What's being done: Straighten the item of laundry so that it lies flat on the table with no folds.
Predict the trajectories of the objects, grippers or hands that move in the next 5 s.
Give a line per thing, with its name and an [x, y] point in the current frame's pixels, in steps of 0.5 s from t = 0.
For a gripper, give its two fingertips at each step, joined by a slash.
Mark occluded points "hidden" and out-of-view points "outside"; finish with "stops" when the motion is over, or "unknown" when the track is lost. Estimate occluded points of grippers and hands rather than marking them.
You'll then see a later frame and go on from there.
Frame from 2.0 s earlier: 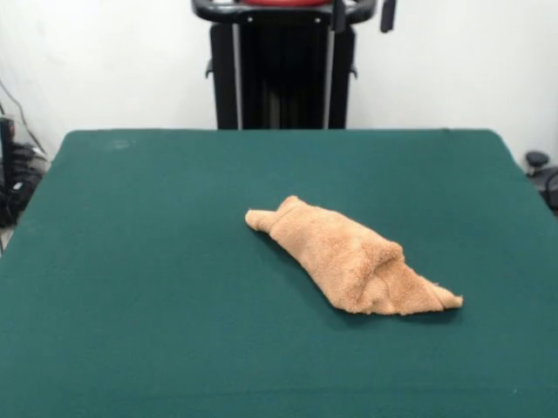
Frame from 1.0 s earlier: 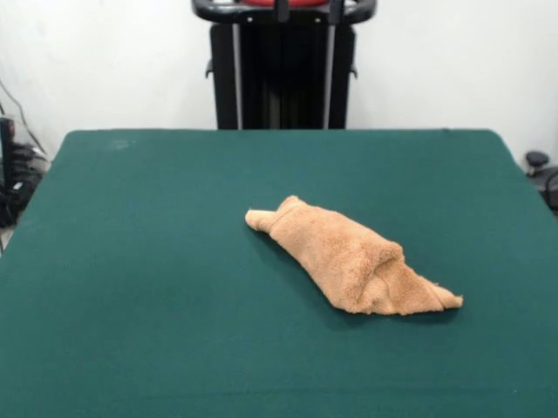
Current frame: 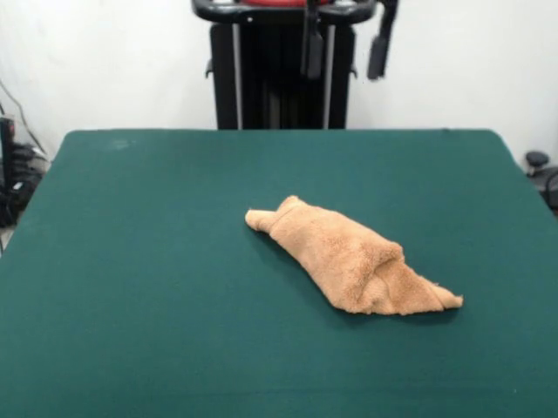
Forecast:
gripper: [371, 79]/[323, 77] [429, 130]/[378, 129] [511, 126]/[459, 126] [521, 105]/[469, 105] [410, 116]/[359, 114] [350, 152]/[301, 146] [342, 199]/[294, 193] [337, 224]/[295, 219] [335, 227]/[295, 222] [334, 235]/[293, 230] [323, 248]/[283, 243]

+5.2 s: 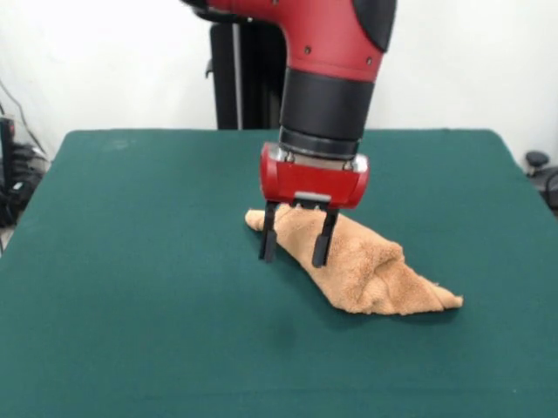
gripper: [315, 263]/[276, 258] [326, 279]/[291, 277] [344, 260]/[310, 259] [375, 244]/[340, 243] [403, 238]/[368, 237] [413, 236]/[377, 236] [419, 243]/[386, 243] [426, 278]/[392, 277] [420, 317]/[407, 317] [401, 326]/[401, 326] [402, 331]/[402, 331]

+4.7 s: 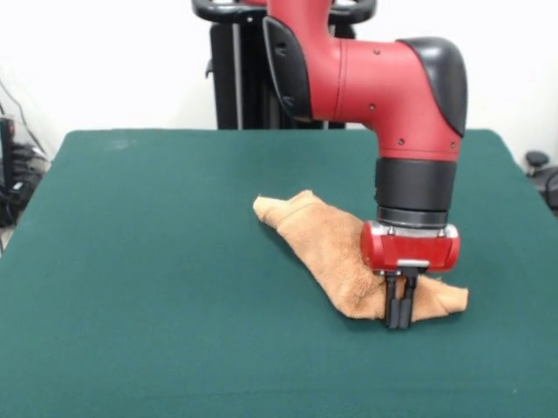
orange towel: [357, 261] [357, 263] [356, 262] [355, 263] [353, 263] [350, 260] [350, 259] [349, 256] [346, 234] [326, 208] [303, 190]
gripper: [402, 329]/[402, 329] [411, 332]/[396, 331] [427, 337]/[390, 337] [430, 340]/[393, 341] [420, 329]/[384, 331] [420, 315]/[384, 318] [420, 310]/[384, 313] [421, 304]/[385, 308] [423, 252]/[390, 256] [406, 188]/[376, 192] [366, 162]/[338, 164]

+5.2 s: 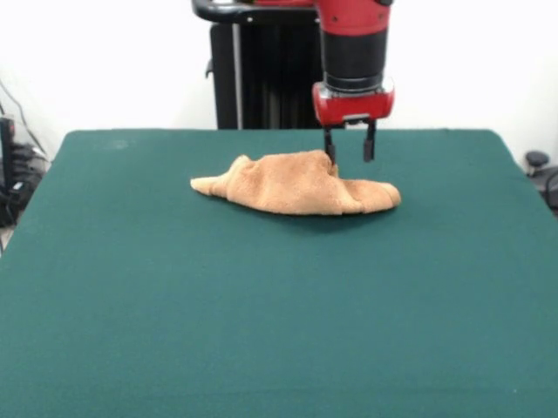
orange towel: [296, 185] [298, 185] [296, 195] [296, 196] [296, 196] [296, 196] [296, 196] [299, 205] [302, 211] [303, 214] [303, 215]
gripper: [367, 161]/[339, 164] [378, 161]/[351, 164] [383, 163]/[357, 165] [381, 170]/[354, 170] [379, 186]/[353, 183] [375, 194]/[353, 185] [375, 204]/[354, 188] [372, 230]/[350, 211] [375, 254]/[352, 233] [374, 259]/[352, 237] [374, 262]/[351, 240]

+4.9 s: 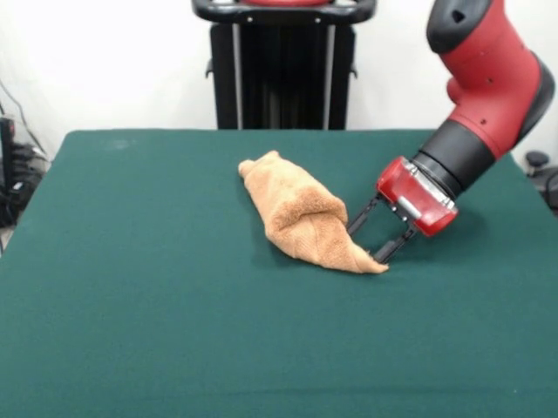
gripper: [374, 261]/[351, 239] [371, 268]/[347, 247] [377, 278]/[356, 254] [390, 278]/[375, 253] [390, 278]/[375, 253] [390, 278]/[375, 253] [379, 289]/[363, 264] [333, 296]/[317, 271] [268, 273]/[268, 273] [258, 271]/[258, 271] [272, 289]/[253, 263]

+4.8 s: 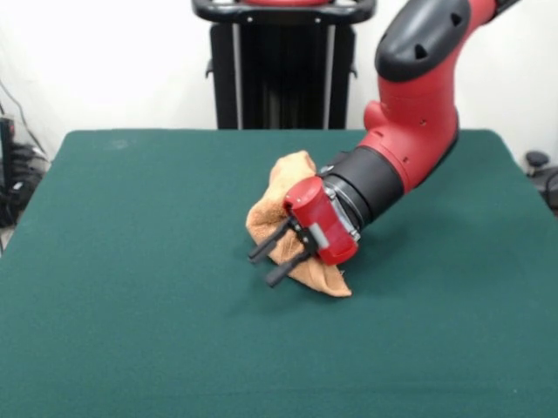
gripper: [264, 281]/[256, 268] [274, 290]/[255, 265] [279, 293]/[259, 268] [296, 298]/[274, 275] [299, 299]/[276, 276] [297, 302]/[269, 281] [310, 303]/[280, 286] [322, 303]/[291, 290] [324, 307]/[290, 299] [348, 303]/[314, 295] [386, 287]/[350, 281]

